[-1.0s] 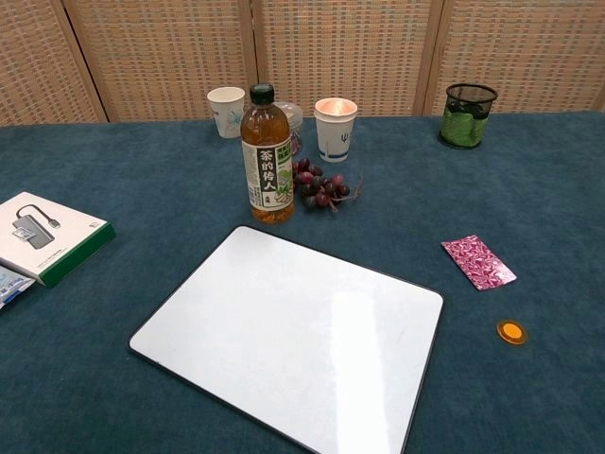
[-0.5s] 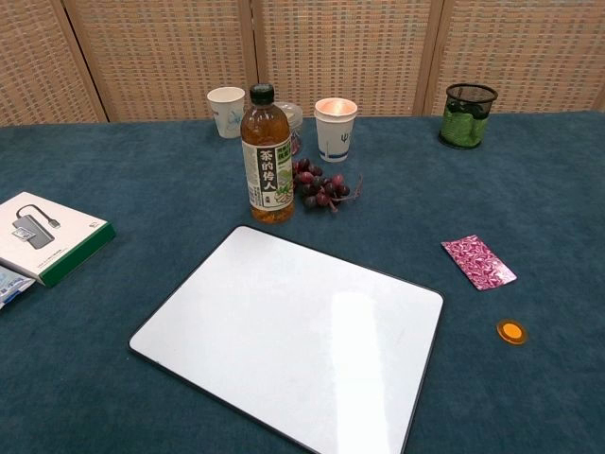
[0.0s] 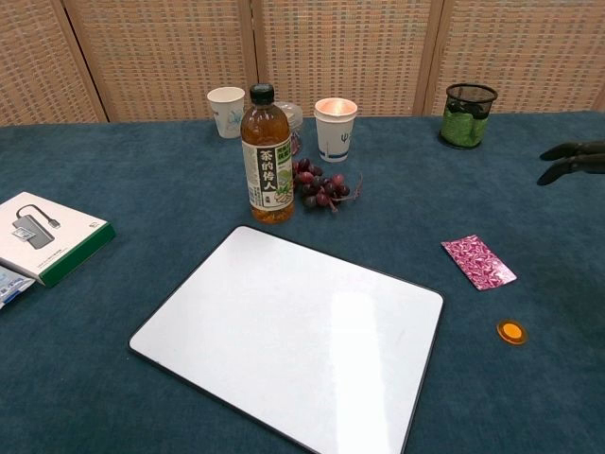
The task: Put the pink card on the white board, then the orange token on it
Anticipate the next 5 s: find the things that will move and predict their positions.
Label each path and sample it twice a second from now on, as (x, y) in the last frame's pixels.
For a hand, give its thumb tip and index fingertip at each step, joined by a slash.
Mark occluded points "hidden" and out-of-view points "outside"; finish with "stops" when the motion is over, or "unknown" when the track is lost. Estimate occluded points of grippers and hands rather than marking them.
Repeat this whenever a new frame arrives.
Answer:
pink patterned card: (478, 262) (478, 262) (478, 262) (478, 262) (481, 267) (481, 256) (426, 267) (327, 303) (307, 311) stops
five-fingered robot hand: (603, 249)/(538, 184) (535, 255)/(475, 192) (514, 275)/(456, 215) (509, 288)/(454, 230) (508, 293)/(461, 241) (508, 283)/(460, 230) (458, 296)/(403, 238) (358, 332)/(309, 272) (355, 317)/(291, 229) (465, 296)/(413, 242) (549, 332)/(510, 289)

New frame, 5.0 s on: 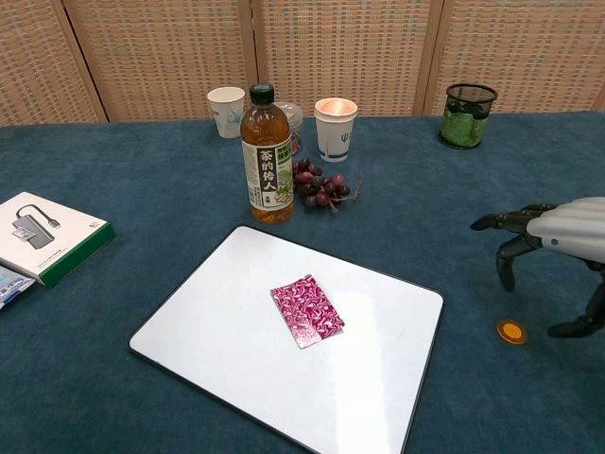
round orange token: (511, 331) (511, 331) (511, 331) (511, 331) (517, 333) (499, 326) (411, 287) (302, 291) (306, 298) stops
five-fingered robot hand: (549, 332)/(510, 289) (532, 344)/(496, 304) (525, 355)/(493, 314) (521, 356)/(495, 319) (519, 354)/(503, 321) (498, 345)/(488, 315) (408, 305)/(402, 277) (298, 307)/(299, 282) (307, 307)/(282, 250) (398, 261)/(358, 183) (574, 221)/(526, 104)

